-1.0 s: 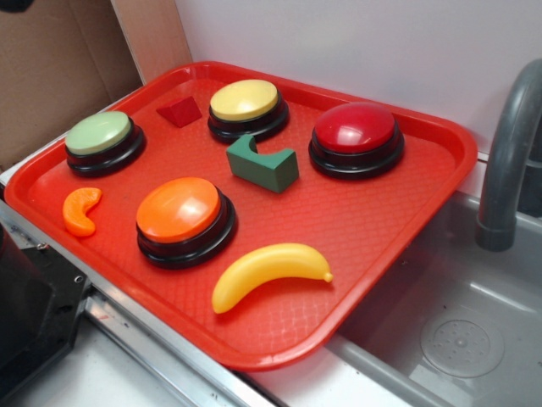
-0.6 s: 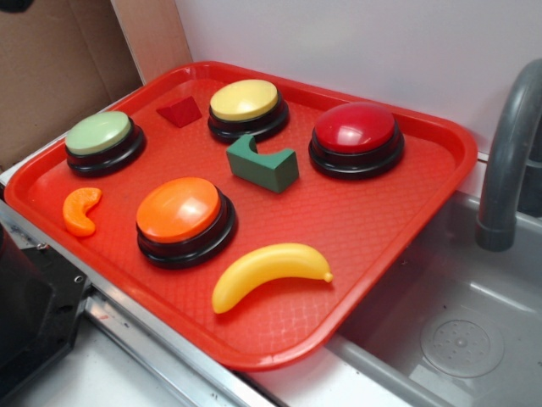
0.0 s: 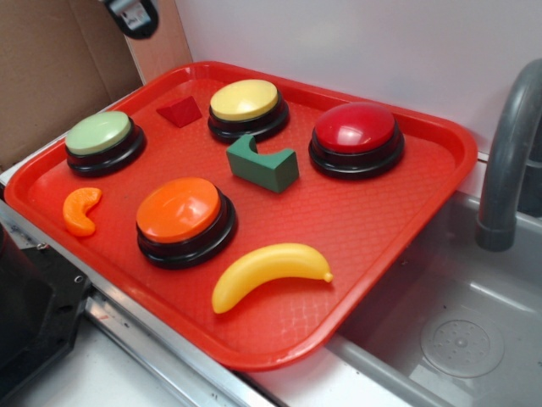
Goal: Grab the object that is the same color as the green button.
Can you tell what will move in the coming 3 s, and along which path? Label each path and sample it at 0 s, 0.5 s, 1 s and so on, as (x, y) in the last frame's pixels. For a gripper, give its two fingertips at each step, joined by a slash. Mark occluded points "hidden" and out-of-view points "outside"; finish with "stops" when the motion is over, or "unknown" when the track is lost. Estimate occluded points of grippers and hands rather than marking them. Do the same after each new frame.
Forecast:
green arch block: (263, 165) (263, 165) (263, 165) (263, 163) (263, 162) (261, 156) (227, 110)
robot's right gripper: (163, 1)/(165, 31) (267, 72)/(234, 110) (303, 124)/(252, 154) (283, 143)/(241, 180) (291, 151)/(252, 188) (291, 167)/(267, 191) (252, 130)/(242, 151)

